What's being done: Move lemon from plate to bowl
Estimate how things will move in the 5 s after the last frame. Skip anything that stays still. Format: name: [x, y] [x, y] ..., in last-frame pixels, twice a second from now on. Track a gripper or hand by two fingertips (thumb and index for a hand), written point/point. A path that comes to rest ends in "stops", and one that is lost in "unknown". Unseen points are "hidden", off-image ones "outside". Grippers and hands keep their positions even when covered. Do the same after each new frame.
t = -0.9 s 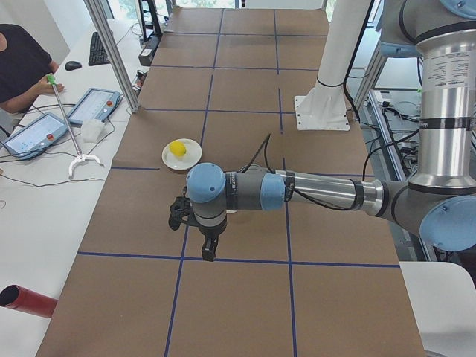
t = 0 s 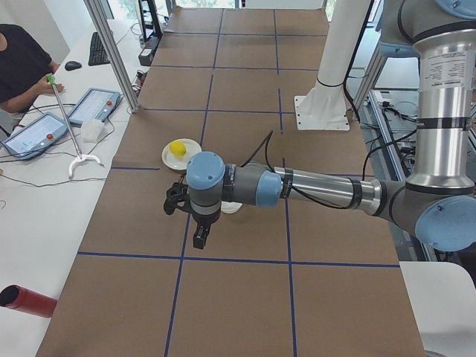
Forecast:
yellow lemon: [178, 149] [178, 149] [178, 149] [178, 149] [179, 149] [179, 148] [179, 144] [179, 140] [201, 160] [222, 182] [224, 191]
black robot gripper: [198, 248]/[202, 242] [189, 192]/[194, 188] [177, 151]/[181, 149] [165, 141]/[171, 141] [168, 146]/[177, 143] [170, 150]/[182, 145] [170, 146]/[182, 141] [169, 142]/[181, 138] [191, 164]/[202, 158] [214, 189]/[222, 181] [219, 198]/[224, 190]
person's hand: [58, 83]/[64, 88] [58, 83]/[64, 88] [58, 83]/[64, 88] [58, 83]/[64, 88] [58, 83]/[64, 88] [59, 82]/[65, 87] [65, 73]/[71, 77] [71, 64]/[78, 68] [73, 62]/[80, 65] [69, 61]/[75, 65] [56, 59]/[64, 63]

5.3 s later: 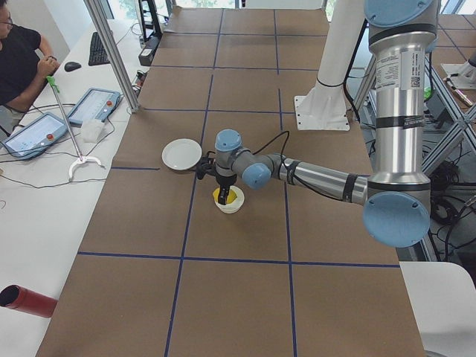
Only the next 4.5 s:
black robot gripper: [222, 204]/[225, 195] [223, 203]/[227, 195] [221, 204]/[225, 196] [215, 208]/[219, 201] [210, 245]/[213, 238] [205, 275]/[208, 269] [206, 272]/[209, 266] [206, 269]/[210, 263] [206, 266]/[210, 260] [204, 264]/[209, 258]

